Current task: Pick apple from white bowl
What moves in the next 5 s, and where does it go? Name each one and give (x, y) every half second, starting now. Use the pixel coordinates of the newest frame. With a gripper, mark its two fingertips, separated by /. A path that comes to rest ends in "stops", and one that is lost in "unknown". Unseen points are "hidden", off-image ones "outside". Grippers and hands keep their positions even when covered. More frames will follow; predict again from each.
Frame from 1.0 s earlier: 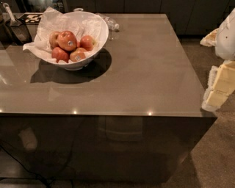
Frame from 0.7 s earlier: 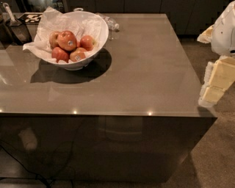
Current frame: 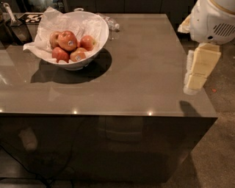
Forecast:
robot gripper with yellow fingers: (190, 92)/(179, 30) (186, 89)/(176, 27) (163, 77)/(155, 15) (141, 65)/(134, 4) (137, 61)/(130, 0) (116, 52)/(114, 0) (104, 44)/(103, 0) (99, 42)/(99, 0) (87, 41)/(89, 2) (73, 44)/(77, 6) (71, 45)/(75, 9)

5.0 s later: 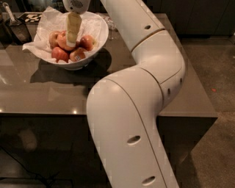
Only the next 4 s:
red apple with sticker: (67, 40) (67, 40) (67, 40) (67, 40) (67, 41) (66, 41) (65, 41) (62, 30) (57, 18)
robot gripper with yellow fingers: (71, 45)/(75, 9) (70, 49)/(75, 14) (70, 53)/(74, 19) (68, 54)/(73, 24) (65, 50)/(70, 33) (64, 49)/(69, 34) (63, 49)/(68, 34) (59, 39)/(64, 24) (55, 28)/(60, 12)

